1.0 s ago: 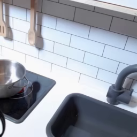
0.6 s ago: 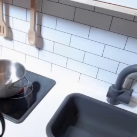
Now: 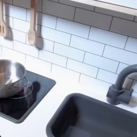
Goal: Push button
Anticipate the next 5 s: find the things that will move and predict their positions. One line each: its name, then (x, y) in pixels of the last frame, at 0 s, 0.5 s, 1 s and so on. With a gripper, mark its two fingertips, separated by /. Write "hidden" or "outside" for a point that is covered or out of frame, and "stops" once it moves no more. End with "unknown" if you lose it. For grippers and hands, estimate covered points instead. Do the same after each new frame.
black robot gripper: outside outside outside outside outside (1, 41)/(0, 41) (0, 20)/(0, 19) (1, 10)/(0, 9) outside outside outside

